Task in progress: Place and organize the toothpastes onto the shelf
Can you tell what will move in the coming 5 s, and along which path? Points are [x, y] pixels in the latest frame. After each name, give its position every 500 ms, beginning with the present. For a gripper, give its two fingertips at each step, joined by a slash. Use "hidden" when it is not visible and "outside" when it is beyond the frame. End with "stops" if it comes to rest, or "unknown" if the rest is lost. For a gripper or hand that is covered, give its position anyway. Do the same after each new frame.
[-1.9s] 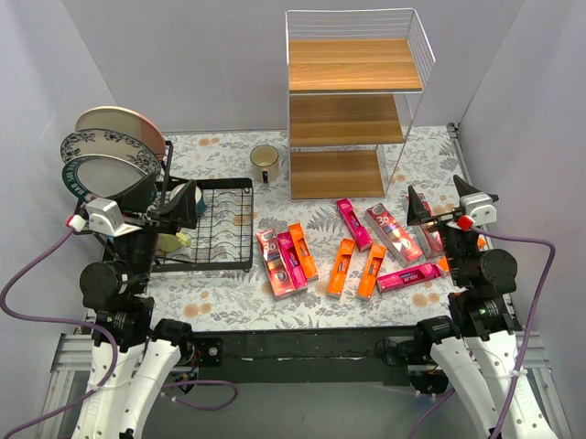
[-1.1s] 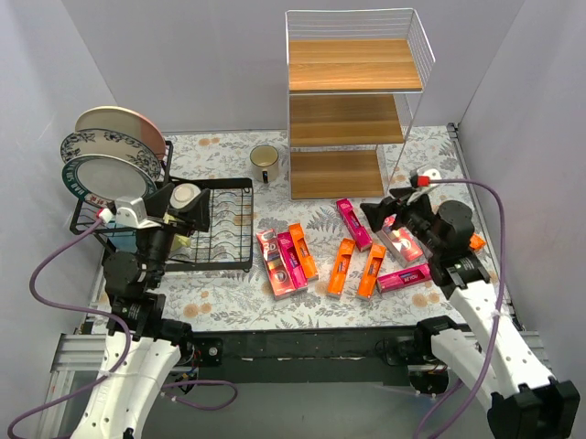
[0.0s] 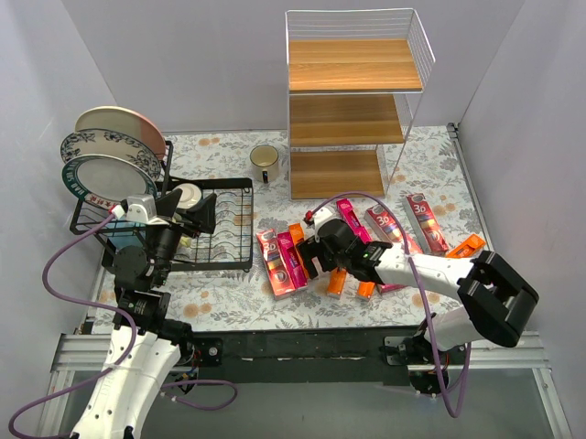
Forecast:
robot's right gripper: [305, 264]/[329, 249] [309, 261]/[334, 245] [309, 256]/[334, 240] [301, 264]/[325, 249] [301, 265]/[324, 250] [310, 259]/[334, 244] [304, 260]/[326, 244] [311, 269]/[325, 258] [312, 268]/[322, 261] [312, 271]/[323, 262] [322, 270]/[330, 263]

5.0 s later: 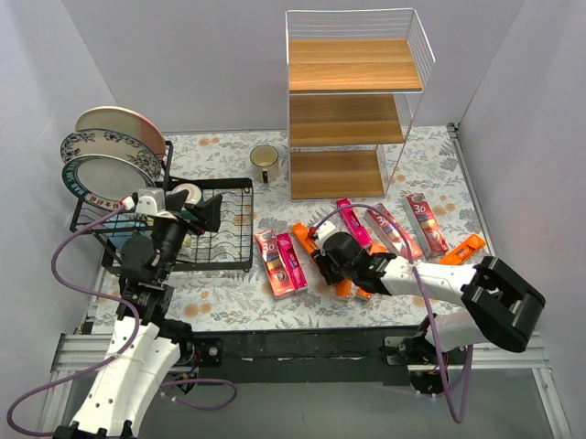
orange toothpaste box: [313, 250] [314, 224] [314, 199] [308, 179] [302, 181] [300, 183] [298, 179] stops
robot's right gripper: [321, 271]/[330, 264] [322, 232]/[333, 227] [316, 219]/[326, 216] [306, 202]/[316, 200] [296, 199]/[312, 196] [299, 204]/[310, 203] [297, 200]/[306, 198] [290, 195]/[303, 194] [296, 200]/[314, 197] [331, 244]/[356, 240] [337, 268]/[359, 263]

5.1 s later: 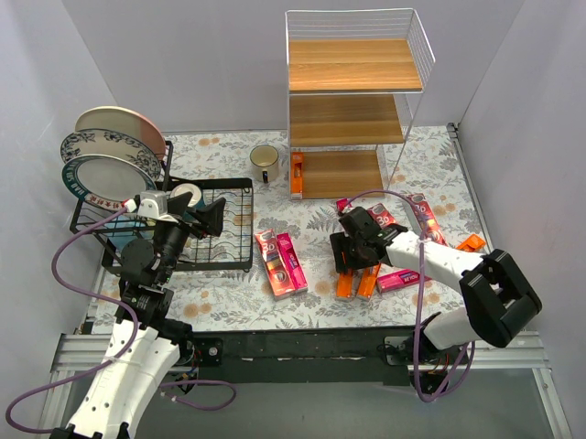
orange toothpaste box: [346, 269] [341, 268] [318, 237] [317, 237] [317, 237] [319, 231] [323, 199] [316, 177] [310, 180] stops
robot's right gripper: [337, 269]/[357, 264] [332, 265]/[343, 261] [308, 236]/[321, 228] [324, 257]/[339, 246] [323, 258]/[334, 249] [328, 250]/[337, 244] [325, 219]/[335, 216] [315, 195]/[325, 194] [304, 194]/[320, 193] [313, 197]/[321, 196] [309, 201]/[315, 200]

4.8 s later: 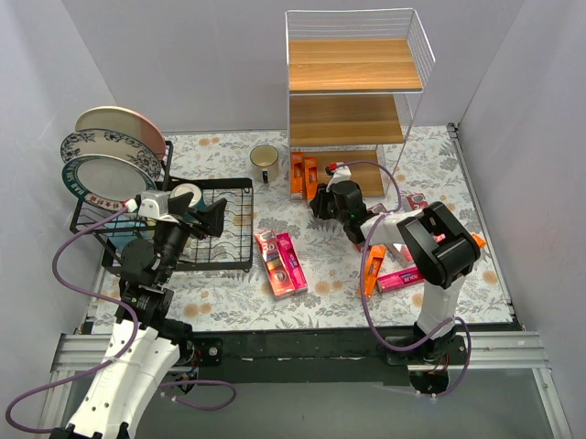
orange toothpaste box: [371, 272] [371, 272] [371, 272] [371, 272] [371, 272] [362, 276] [339, 260] [327, 248] [325, 245] [325, 244] [333, 224]
robot's right gripper: [311, 202]/[318, 201] [306, 195]/[313, 194] [312, 200]/[328, 197] [345, 245]/[370, 244] [359, 269]/[384, 269] [355, 279]/[370, 277] [335, 272]/[344, 268] [319, 251]/[334, 240] [333, 268]/[348, 257] [332, 262]/[340, 256] [338, 242]/[346, 238]

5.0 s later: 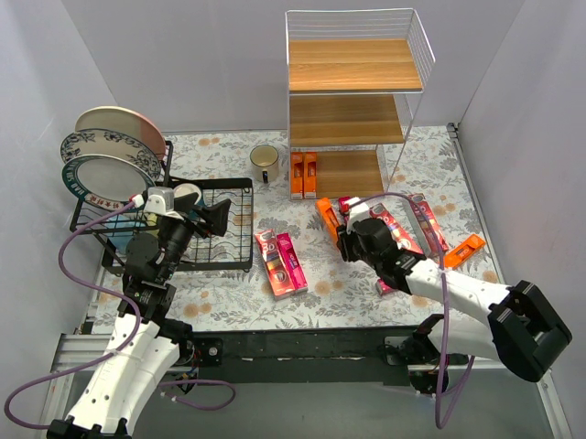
orange toothpaste box: [333, 224] [331, 192] [324, 173] stops
robot's left gripper: [197, 193]/[229, 198] [196, 193]/[227, 199] [196, 193]/[227, 199] [196, 193]/[227, 199] [197, 193]/[228, 199] [197, 193]/[229, 199] [194, 193]/[226, 200] [194, 195]/[227, 204] [202, 199]/[234, 210] [203, 199]/[236, 209] [210, 199]/[243, 209]
robot's right gripper: [338, 242]/[346, 238] [334, 204]/[343, 202] [323, 187]/[332, 186] [323, 187]/[332, 187] [322, 188]/[333, 189] [322, 187]/[340, 188] [349, 192]/[376, 195] [425, 222]/[452, 235] [443, 263]/[459, 277] [442, 261]/[454, 271] [446, 250]/[457, 258]

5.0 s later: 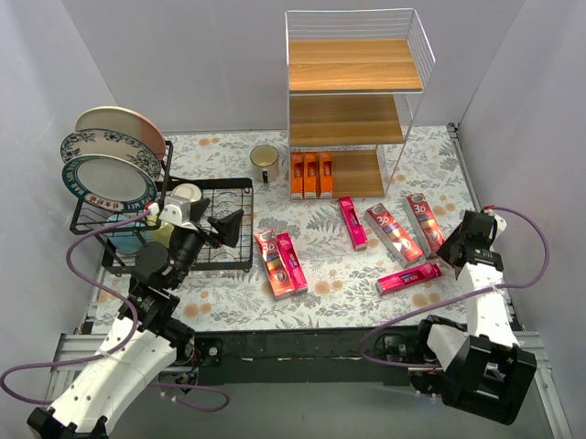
orange toothpaste box: hidden [396, 217] [371, 199] [354, 172] [349, 170] [346, 172] [343, 177] [341, 179] [341, 179] [341, 176] [342, 173]
robot's right gripper: [446, 252]/[457, 260] [410, 231]/[422, 234] [365, 225]/[376, 224] [352, 192]/[362, 192] [346, 186]/[356, 185] [344, 193]/[354, 193] [343, 192]/[354, 192] [335, 188]/[353, 188] [341, 194]/[352, 193] [340, 186]/[350, 187] [341, 187]/[351, 187]

